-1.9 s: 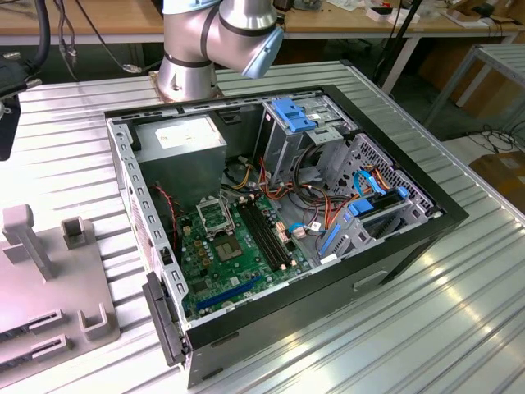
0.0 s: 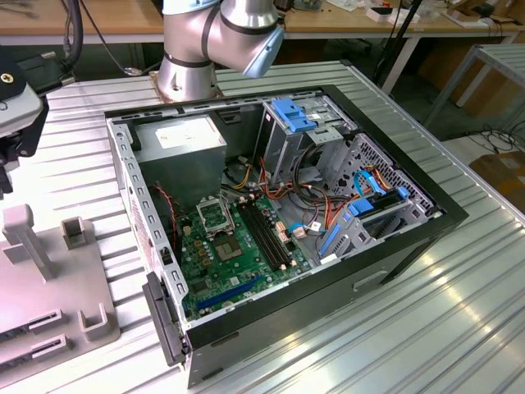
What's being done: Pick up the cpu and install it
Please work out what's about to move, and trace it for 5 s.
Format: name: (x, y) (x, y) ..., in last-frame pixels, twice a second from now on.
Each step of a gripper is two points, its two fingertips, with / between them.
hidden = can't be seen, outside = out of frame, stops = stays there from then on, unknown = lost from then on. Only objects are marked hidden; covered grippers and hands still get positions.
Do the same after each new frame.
silver square CPU: hidden hidden (1, 185) (3, 185) (6, 185) (7, 185) (7, 185) (8, 185) (10, 185) (14, 184) (17, 183)
gripper: (5, 185)/outside (11, 184)/outside (17, 183)/outside (23, 182)/outside (25, 182)/outside (26, 182)/outside (26, 182)/outside (27, 182)/outside (31, 181)/outside (36, 181)/outside (40, 180)/outside

